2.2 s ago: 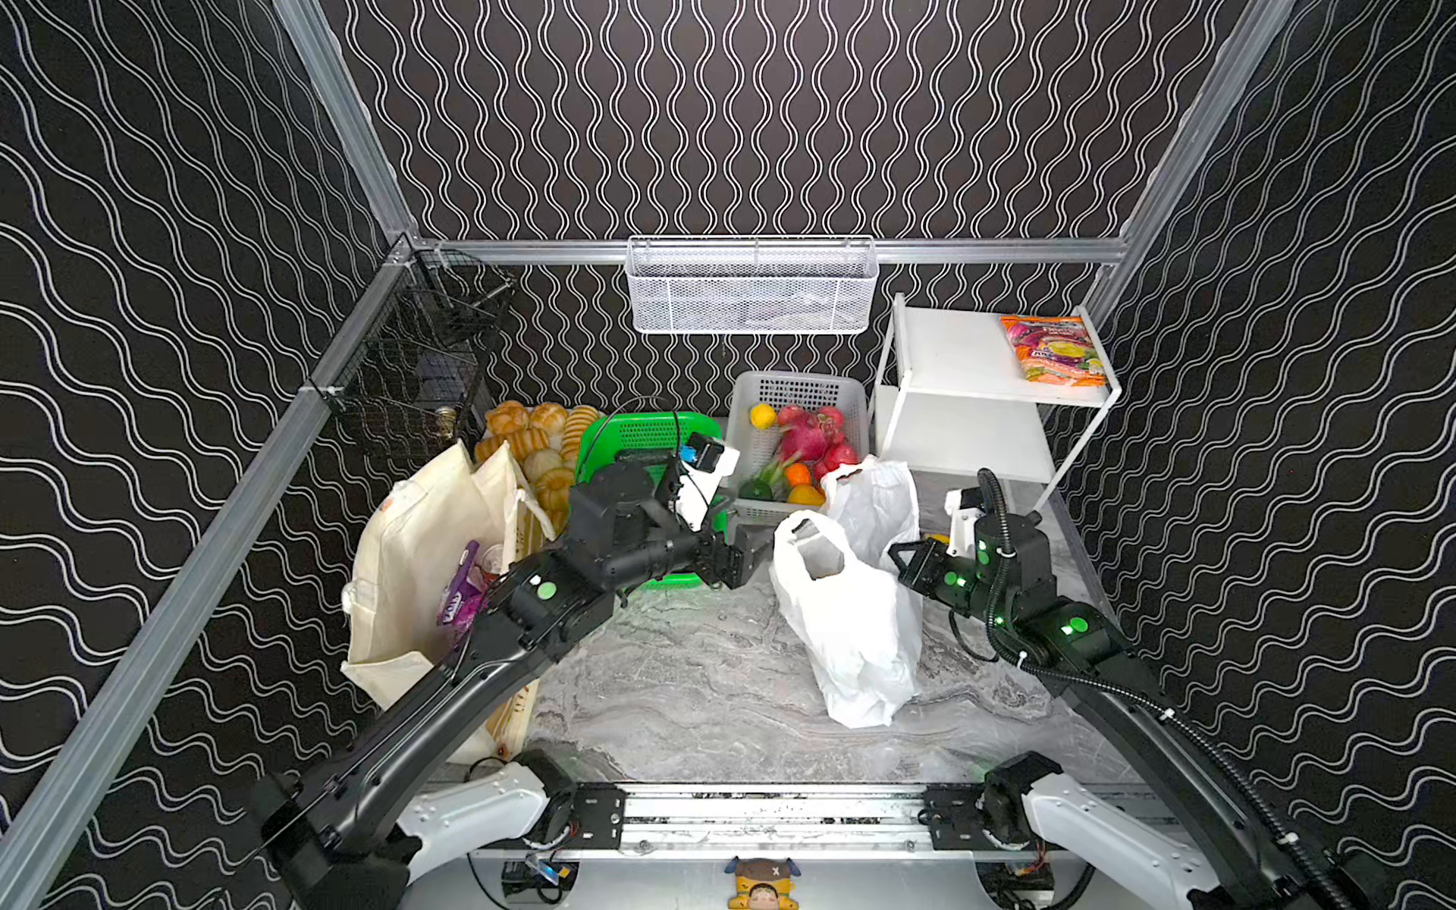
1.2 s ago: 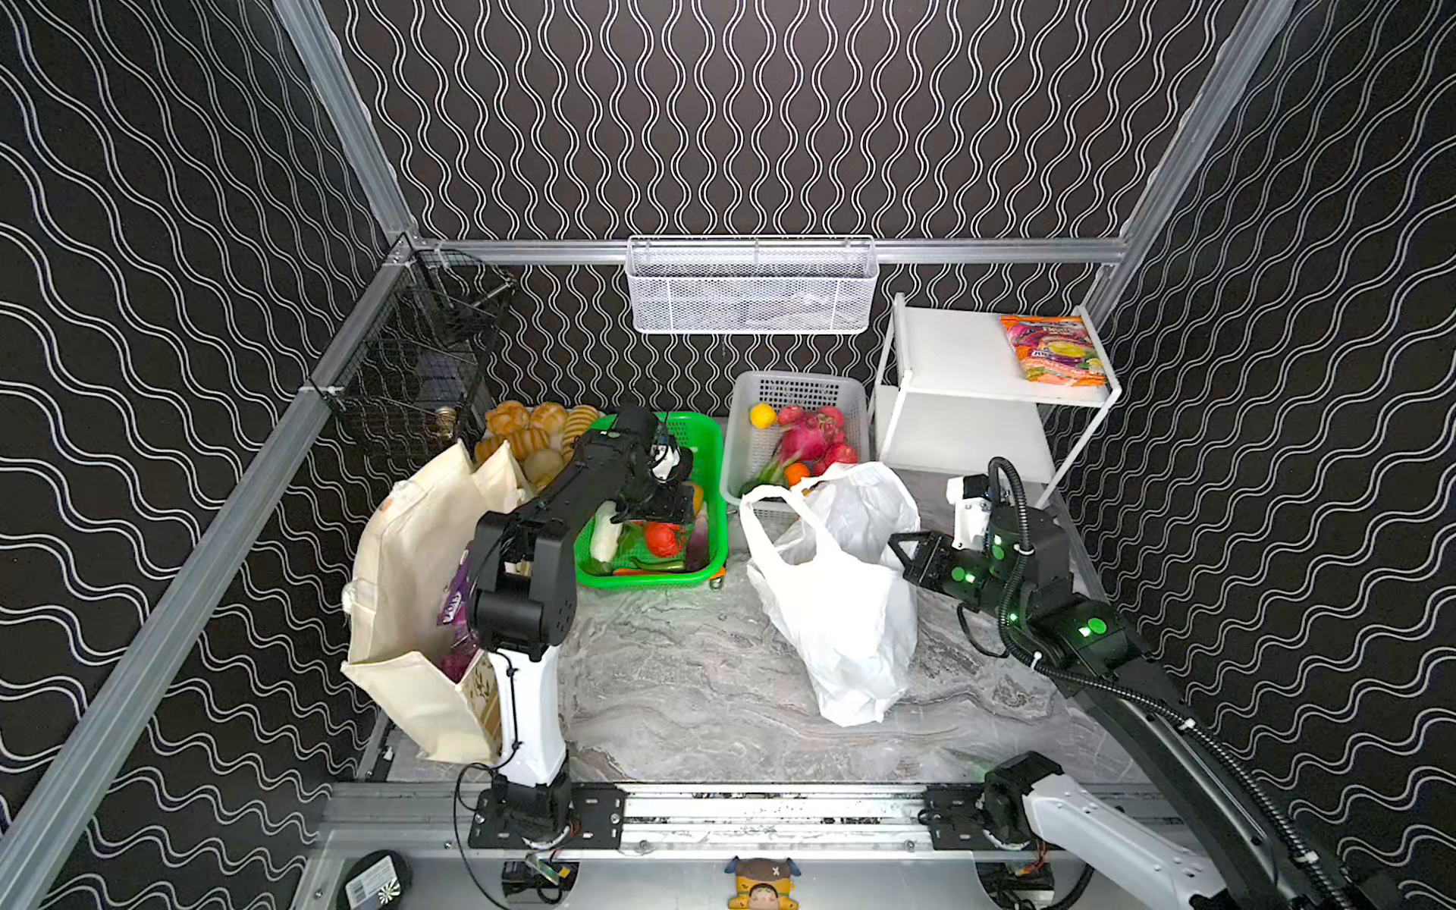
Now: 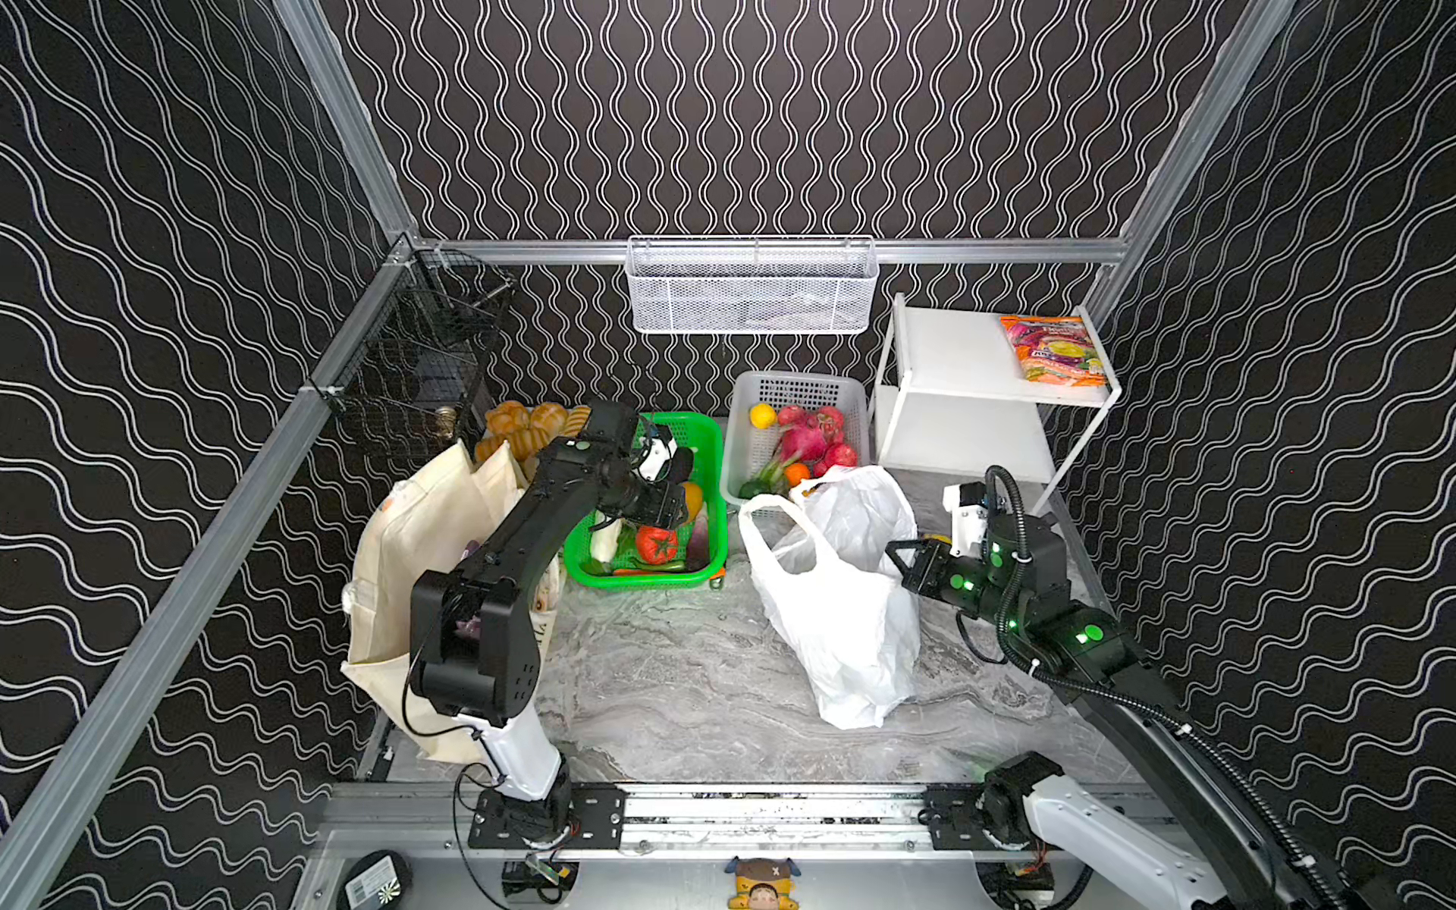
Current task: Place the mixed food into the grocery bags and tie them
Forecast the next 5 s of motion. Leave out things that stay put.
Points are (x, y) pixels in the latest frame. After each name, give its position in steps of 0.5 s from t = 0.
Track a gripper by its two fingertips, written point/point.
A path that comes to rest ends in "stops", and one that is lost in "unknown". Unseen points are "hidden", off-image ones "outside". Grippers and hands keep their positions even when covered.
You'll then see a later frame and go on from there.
red tomato: (655, 544) (655, 544) (655, 544) (689, 548) (759, 555) (825, 558) hidden hidden hidden hidden hidden
robot's left gripper: (649, 509)/(686, 517) (649, 520)/(686, 530) (644, 543)/(676, 551) (646, 525)/(679, 531) (775, 556)/(801, 569) (816, 553)/(843, 569) (817, 535)/(859, 559) (789, 523)/(829, 559) (712, 470)/(759, 495) (654, 502)/(693, 501) (670, 495)/(703, 496)
robot's right gripper: (888, 544)/(888, 544) (886, 544)/(886, 544) (886, 543)/(886, 543) (886, 543)/(886, 543) (878, 545)/(878, 545) (870, 549)/(870, 549) (892, 547)/(892, 547) (917, 551)/(917, 551) (915, 551)/(915, 551) (905, 549)/(905, 549) (901, 546)/(901, 546)

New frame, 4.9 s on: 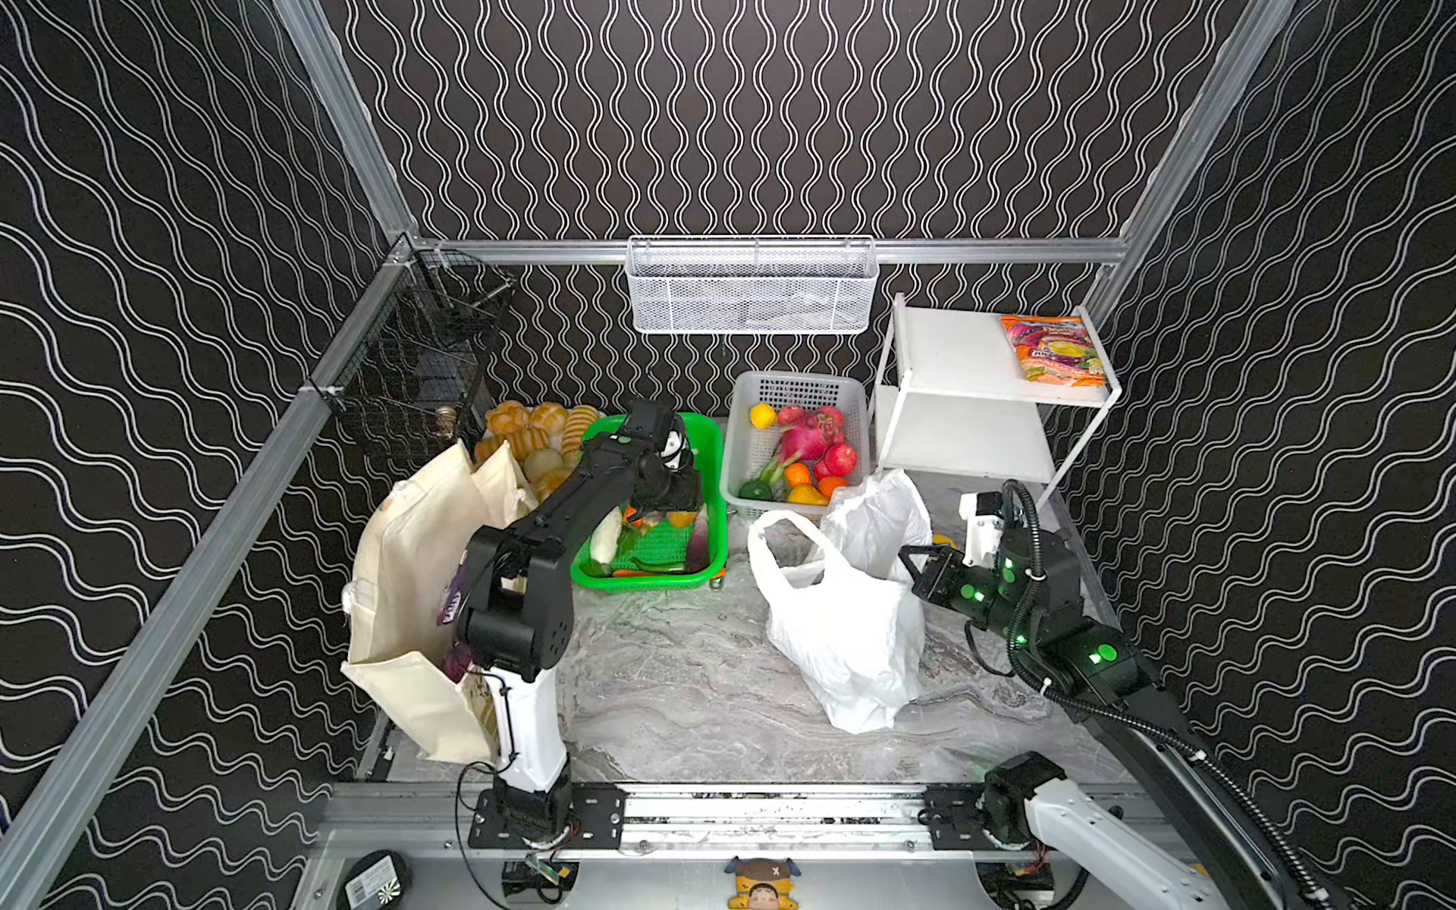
yellow-orange vegetable: (685, 505) (685, 505) (685, 505) (689, 503) (699, 507) (772, 562) (835, 561) hidden hidden hidden hidden
robot's left gripper: (670, 501)/(702, 500) (667, 503)/(698, 507) (671, 500)/(701, 504) (673, 499)/(697, 503) (680, 493)/(704, 497) (756, 564)/(773, 574) (816, 564)/(832, 576) (818, 541)/(851, 559) (803, 522)/(840, 547) (725, 501)/(780, 537) (641, 563)/(701, 561)
robot's right gripper: (901, 548)/(902, 548) (898, 546)/(898, 546) (896, 547)/(896, 547) (895, 548)/(895, 548) (892, 545)/(892, 545) (888, 541)/(888, 542) (883, 543)/(883, 543) (891, 543)/(891, 543) (915, 546)/(915, 546) (932, 544)/(933, 544) (929, 544)/(929, 544)

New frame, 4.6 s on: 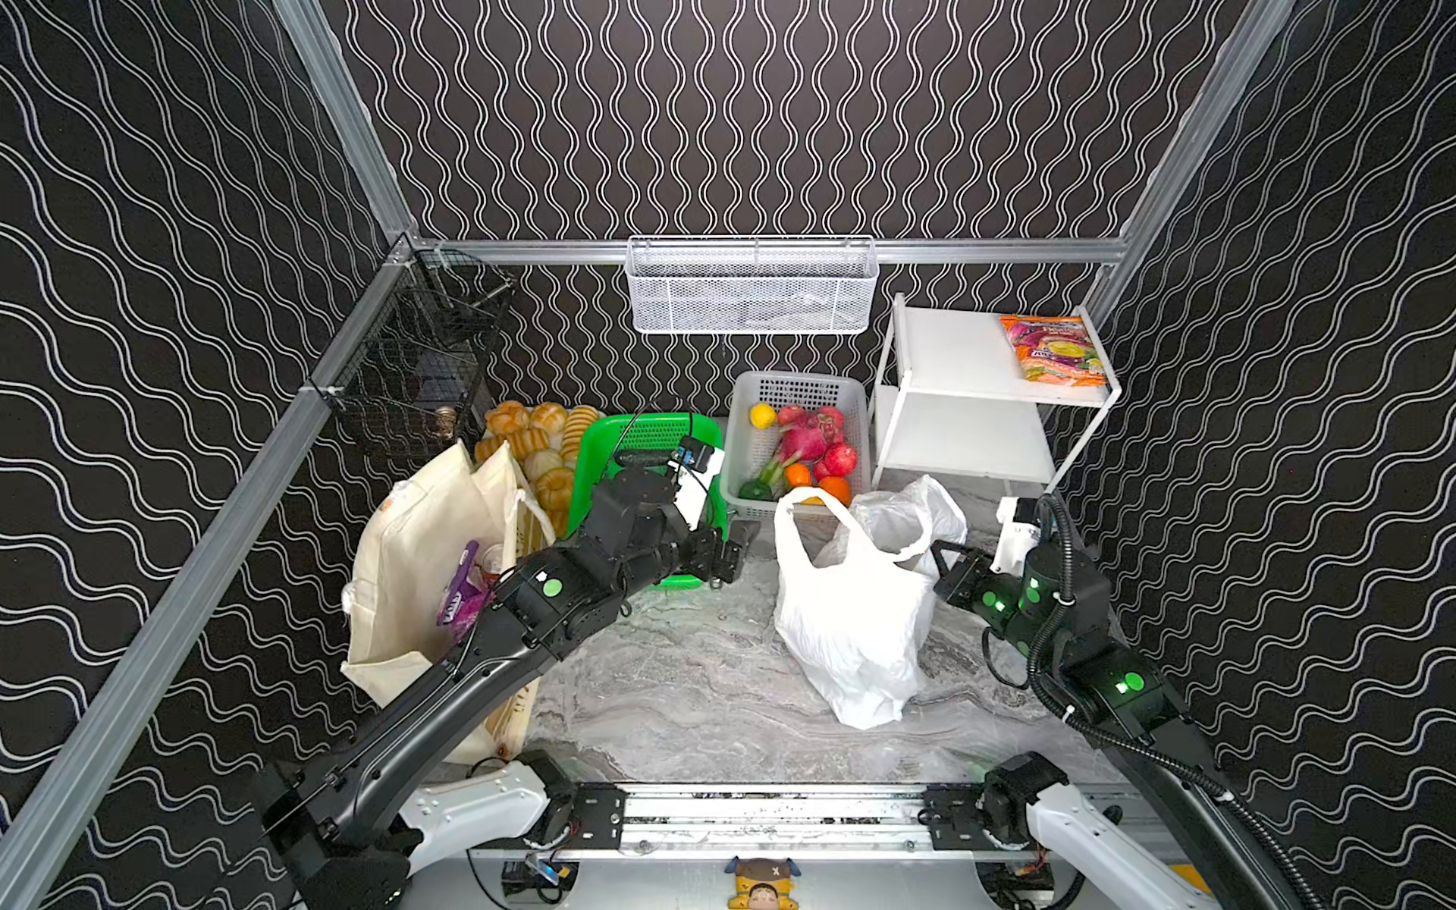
purple eggplant with pale stem: hidden (698, 535) (698, 535) (698, 535) (698, 535) (698, 535) (698, 535) (689, 536) (685, 517) (723, 554) (762, 587)
robot's left gripper: (698, 499)/(758, 526) (644, 571)/(703, 568) (653, 562)/(704, 561) (675, 542)/(705, 542) (687, 533)/(709, 535) (684, 513)/(702, 516) (686, 524)/(707, 526) (693, 531)/(702, 531) (684, 488)/(695, 489) (740, 513)/(747, 514) (793, 603)/(796, 611)
robot's right gripper: (935, 543)/(936, 543) (928, 543)/(928, 544) (925, 544)/(925, 544) (926, 540)/(926, 541) (923, 540)/(923, 540) (920, 541)/(921, 541) (916, 539)/(916, 539) (918, 539)/(918, 539) (918, 538)/(918, 538) (910, 535)/(910, 535) (901, 533)/(901, 533)

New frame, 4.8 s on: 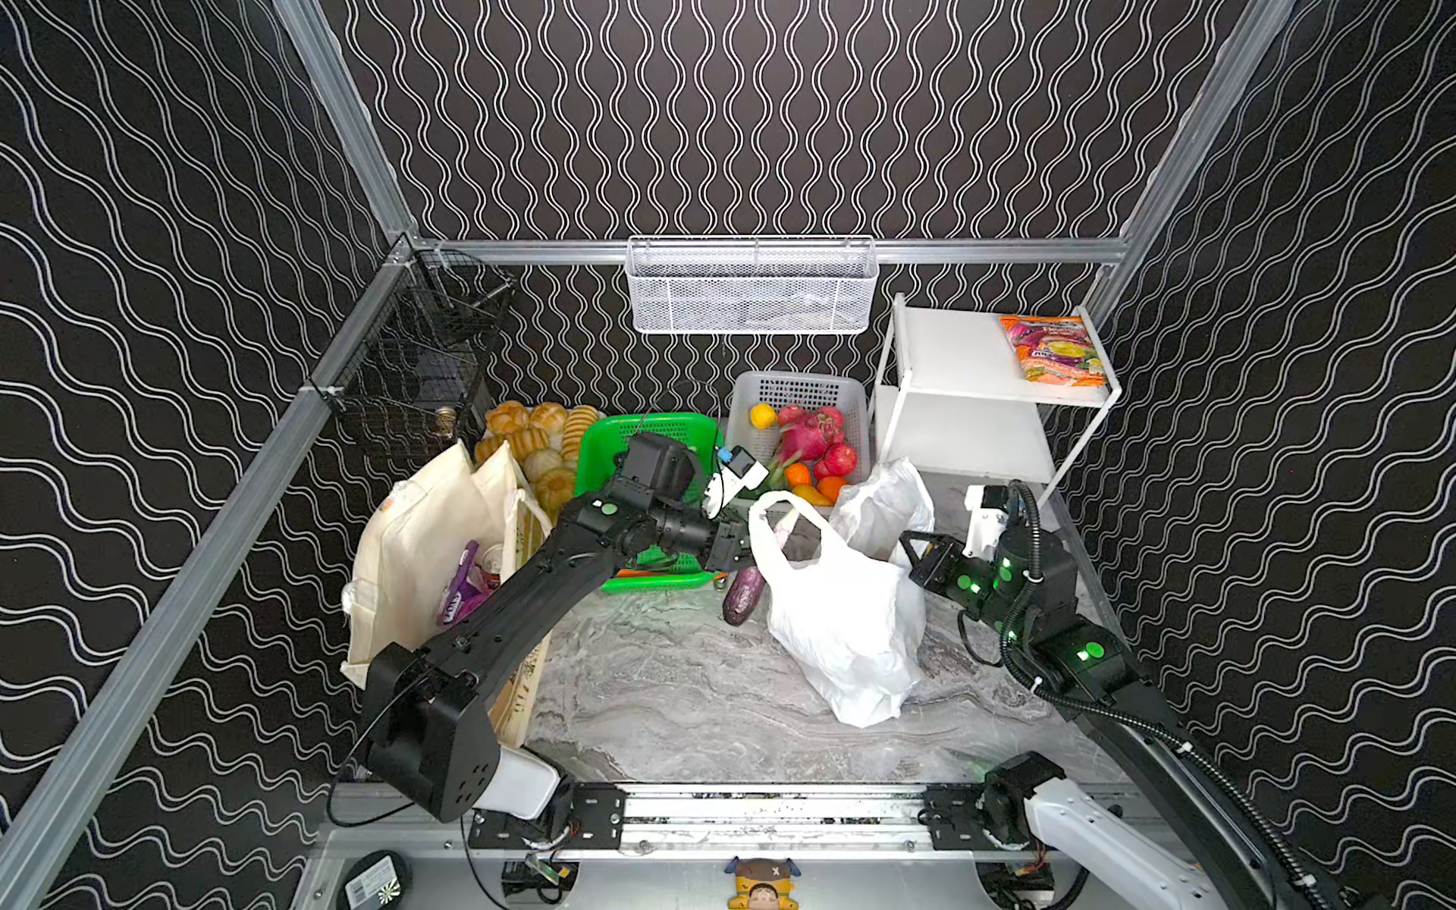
purple eggplant with pale stem: (746, 585) (785, 590) (819, 596) hidden hidden hidden hidden hidden hidden hidden hidden
robot's left gripper: (775, 550)/(780, 555) (816, 610)/(818, 620) (844, 568)/(850, 576) (861, 556)/(869, 567) (848, 545)/(870, 583) (797, 553)/(818, 602) (819, 503)/(848, 556) (849, 504)/(851, 507) (840, 478)/(841, 478) (842, 480)/(843, 480) (829, 483)/(829, 484)
robot's right gripper: (904, 533)/(904, 533) (888, 541)/(888, 541) (879, 556)/(879, 556) (884, 552)/(884, 552) (903, 546)/(903, 546) (914, 547)/(914, 547) (909, 549)/(909, 549) (898, 543)/(905, 544) (878, 551)/(898, 532) (800, 613)/(818, 571) (792, 589)/(792, 587)

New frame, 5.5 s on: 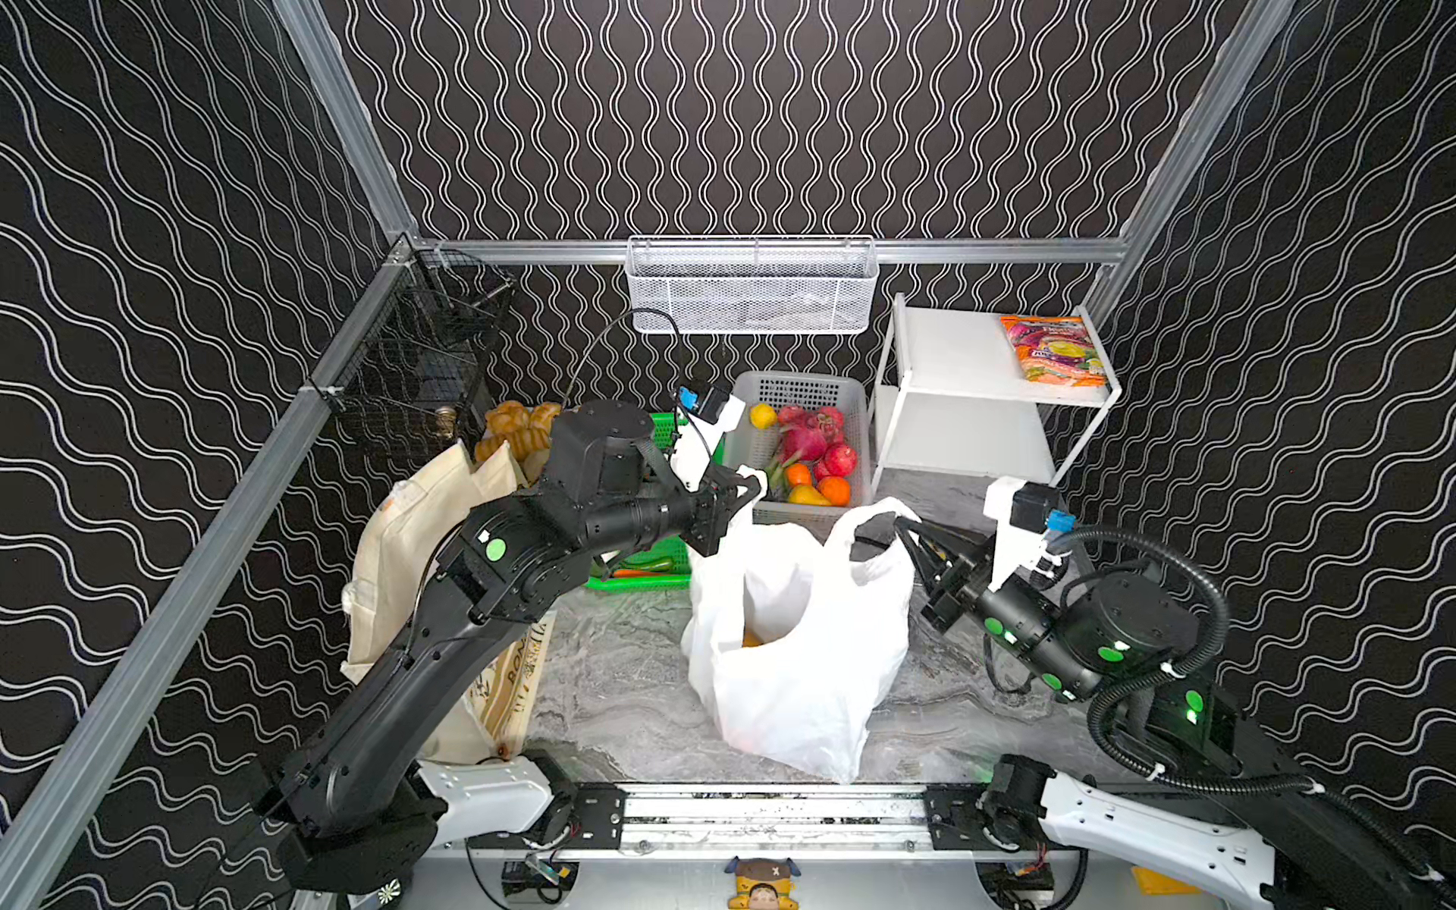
white plastic bag: (798, 637) (811, 639) (826, 642) (837, 638) (842, 637) (842, 637) (838, 637) (834, 638) (833, 639) (832, 639) (820, 634)
green vegetable basket: (651, 500) (651, 500) (651, 500) (651, 500) (651, 500) (651, 472) (651, 453) stops
robot's left gripper: (760, 485)/(761, 486) (739, 522)/(740, 522) (699, 506)/(751, 527) (682, 524)/(732, 569) (651, 577)/(692, 580) (651, 558)/(691, 550) (657, 499)/(700, 495) (801, 401)/(831, 421) (885, 488)/(906, 507) (914, 506)/(914, 506) (919, 496)/(920, 497)
robot's right gripper: (901, 526)/(902, 525) (925, 501)/(926, 501) (938, 494)/(939, 494) (979, 506)/(979, 506) (971, 499)/(971, 499) (969, 508)/(970, 508) (940, 505)/(940, 505) (938, 497)/(938, 497) (935, 499)/(935, 499) (930, 504)/(930, 504) (898, 542)/(912, 514)

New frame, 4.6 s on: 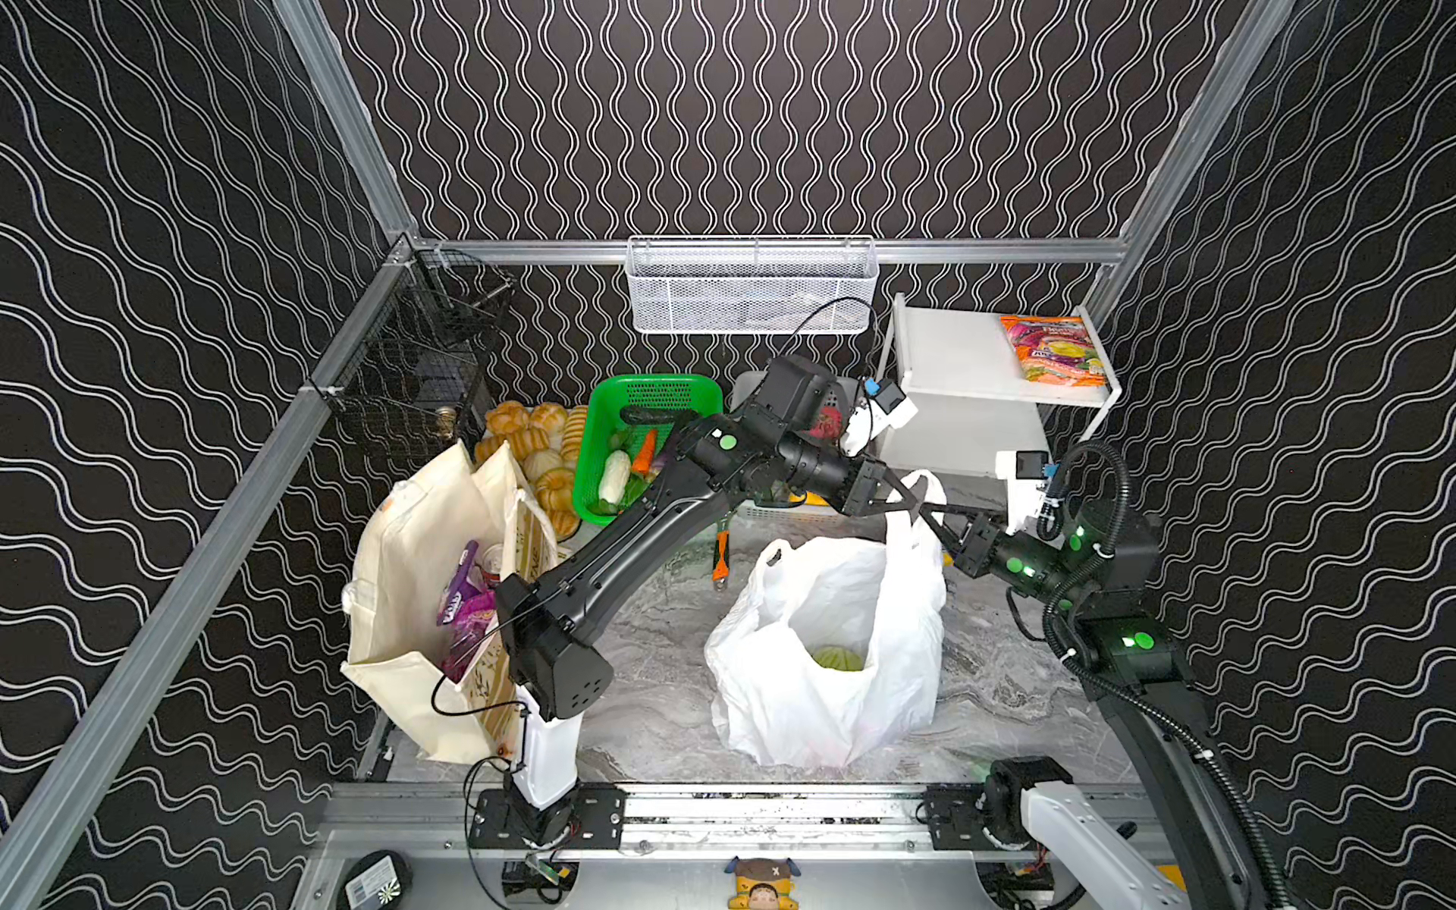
white plastic bag: (830, 639) (818, 632) (810, 628) (809, 626) (812, 621) (812, 621) (812, 621) (812, 621) (812, 621) (824, 607) (833, 601)
robot's left gripper: (913, 502)/(915, 503) (919, 497)/(920, 498) (916, 500)/(917, 501) (909, 498)/(909, 498) (888, 482)/(898, 489) (893, 493)/(894, 494) (893, 491)/(894, 492) (897, 494)/(897, 495) (878, 484)/(897, 502) (757, 473)/(803, 530) (723, 529)/(765, 585)
robot's right gripper: (923, 509)/(927, 508) (895, 546)/(914, 510) (887, 562)/(903, 496) (875, 531)/(877, 512) (872, 548)/(872, 547) (863, 556)/(872, 542) (855, 551)/(873, 510) (859, 546)/(860, 508) (867, 531)/(867, 531) (909, 486)/(909, 486) (910, 487)/(910, 487)

